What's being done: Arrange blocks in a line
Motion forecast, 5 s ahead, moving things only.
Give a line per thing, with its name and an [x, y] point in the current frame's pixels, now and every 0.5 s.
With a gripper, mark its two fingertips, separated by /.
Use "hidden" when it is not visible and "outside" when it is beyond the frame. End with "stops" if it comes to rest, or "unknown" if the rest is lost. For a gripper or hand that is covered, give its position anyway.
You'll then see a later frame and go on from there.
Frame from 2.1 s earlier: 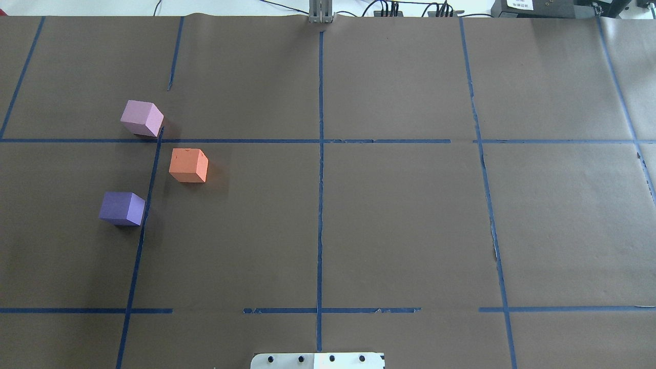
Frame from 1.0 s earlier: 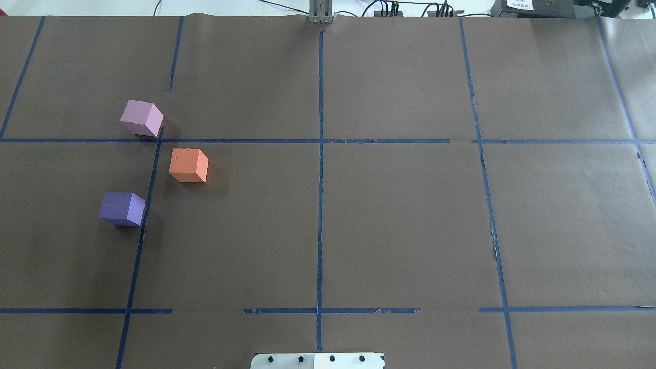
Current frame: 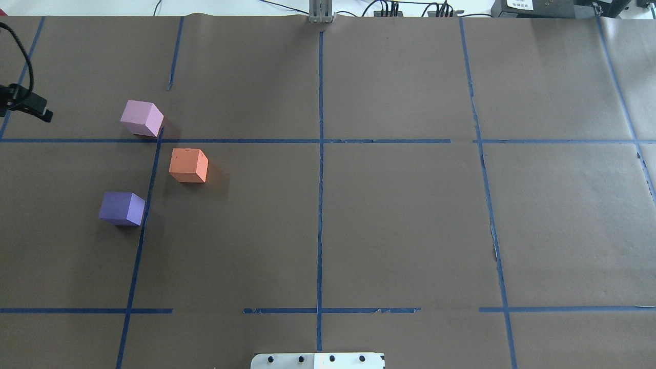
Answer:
orange block: [189, 165] [189, 165] [189, 165] [189, 165] [189, 165] [189, 165] [189, 165] [189, 165] [176, 150] [145, 123] [111, 141]
robot's left gripper: [10, 113]/[51, 119] [96, 130]/[136, 130] [143, 146]/[180, 145] [159, 155]/[195, 150] [159, 162]/[196, 157] [164, 166]/[201, 162] [167, 173]/[203, 169] [174, 174]/[208, 171] [180, 167]/[203, 166] [138, 129]/[163, 129] [98, 148]/[123, 151]

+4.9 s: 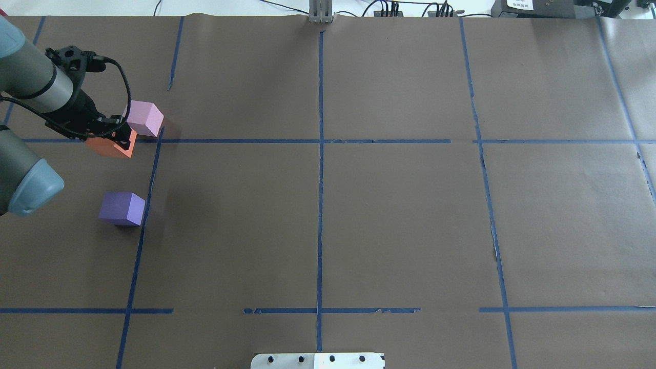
orange block: [111, 139] [110, 145] [115, 148] [120, 150] [124, 152] [127, 155] [128, 158] [129, 161] stops
robot's left gripper: [103, 144]/[128, 146] [99, 151]/[123, 154] [105, 151]/[128, 153] [111, 155]/[133, 156] [116, 158]/[139, 159] [118, 161]/[140, 162] [119, 165]/[141, 166] [120, 168]/[142, 169] [114, 168]/[146, 169] [112, 167]/[147, 168] [111, 156]/[147, 157]

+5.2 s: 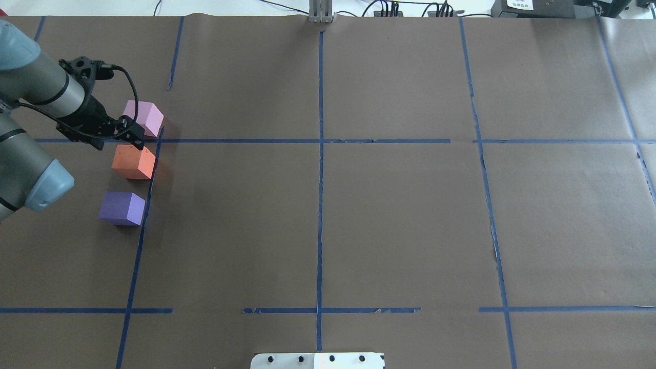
robot's left gripper: [104, 147]/[141, 148] [72, 121]/[114, 119] outside/[11, 89] outside outside outside outside outside outside outside outside

